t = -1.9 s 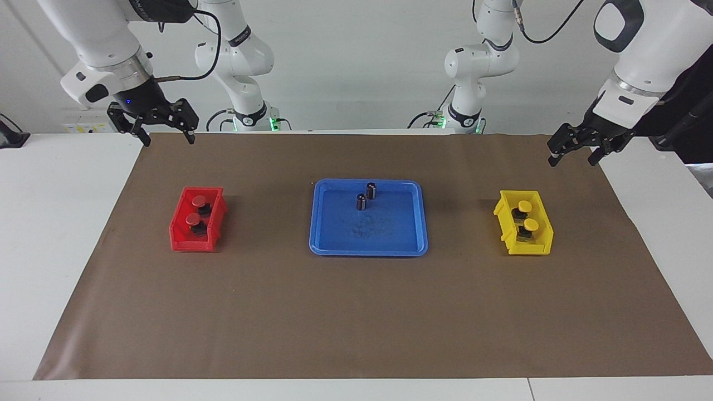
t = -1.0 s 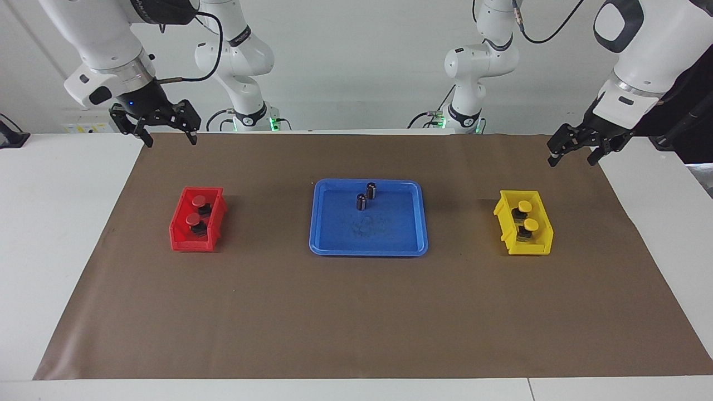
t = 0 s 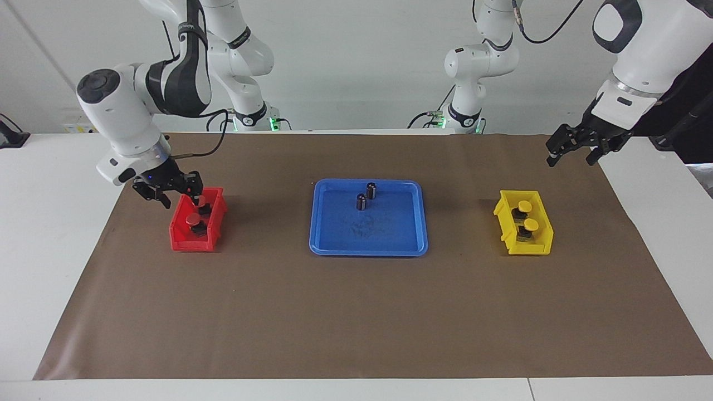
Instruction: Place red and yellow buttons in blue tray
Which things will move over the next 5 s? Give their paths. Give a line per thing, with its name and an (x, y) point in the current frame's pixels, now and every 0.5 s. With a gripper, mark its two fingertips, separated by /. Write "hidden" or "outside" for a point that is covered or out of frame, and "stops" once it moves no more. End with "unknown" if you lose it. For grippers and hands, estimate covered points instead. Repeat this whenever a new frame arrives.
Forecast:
red button: (196, 224) (196, 224) (196, 224) (196, 224) (194, 222) (192, 216) (275, 215) (353, 222) (364, 223) stops
robot's left gripper: (553, 164)/(590, 162) (560, 166)/(595, 164) (555, 166)/(590, 163) (554, 165)/(589, 162) (558, 165)/(592, 161) (557, 167)/(592, 164) (539, 201)/(568, 198) (530, 224)/(552, 222) (524, 226)/(546, 224) (521, 227)/(542, 225) (520, 228)/(538, 226)
robot's right gripper: (169, 208)/(196, 205) (180, 223)/(204, 220) (181, 224)/(204, 222) (183, 224)/(204, 222) (188, 225)/(203, 224) (180, 216)/(196, 213) (297, 213)/(313, 213) (354, 222)/(369, 222) (359, 226)/(373, 226) (354, 227)/(378, 227) (259, 202)/(288, 202)

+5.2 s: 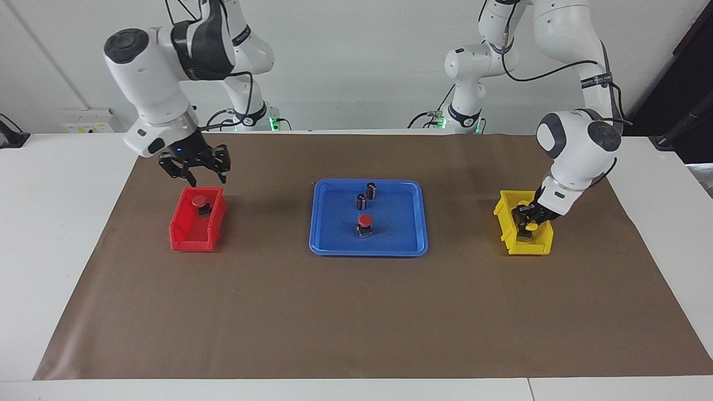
red button: (202, 205) (202, 205) (202, 205) (202, 205) (202, 205) (202, 205) (192, 200) (292, 211) (327, 224) stops
yellow button: (527, 229) (542, 212) (444, 214) (393, 219) (386, 222) stops
robot's left gripper: (522, 228)/(534, 227) (540, 208)/(554, 206) (415, 215)/(428, 211) (384, 220)/(395, 217) (379, 224)/(395, 219) (393, 216)/(414, 208) (492, 209)/(524, 205) (531, 212)/(555, 210) (517, 206)/(541, 205) (513, 209)/(536, 208) (519, 210)/(533, 209)
robot's right gripper: (197, 185)/(225, 182) (188, 192)/(210, 188) (182, 205)/(202, 201) (186, 209)/(206, 205) (190, 208)/(208, 204) (194, 207)/(207, 204) (181, 199)/(197, 195) (280, 211)/(297, 209) (320, 224)/(335, 223) (324, 225)/(339, 224) (277, 219)/(311, 221)

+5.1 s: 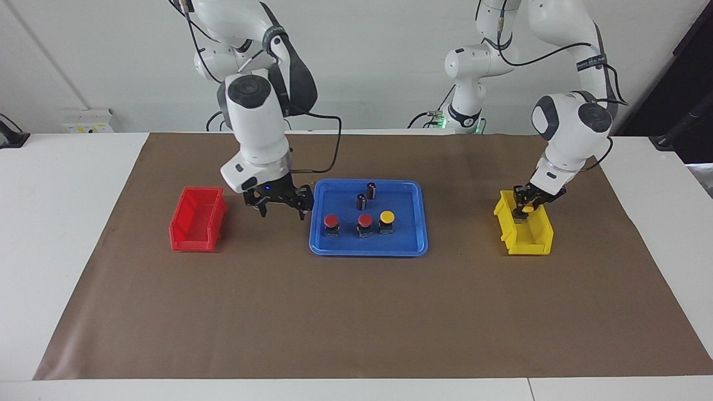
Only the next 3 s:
yellow button: (524, 212) (522, 197) (436, 212) (411, 217) stops
robot's left gripper: (520, 210)/(533, 209) (526, 191)/(540, 189) (423, 210)/(435, 206) (404, 216)/(415, 213) (407, 216)/(419, 212) (404, 220)/(427, 211) (438, 197)/(469, 189)
robot's right gripper: (265, 214)/(300, 217) (179, 157)/(220, 160) (131, 141)/(171, 143) stops

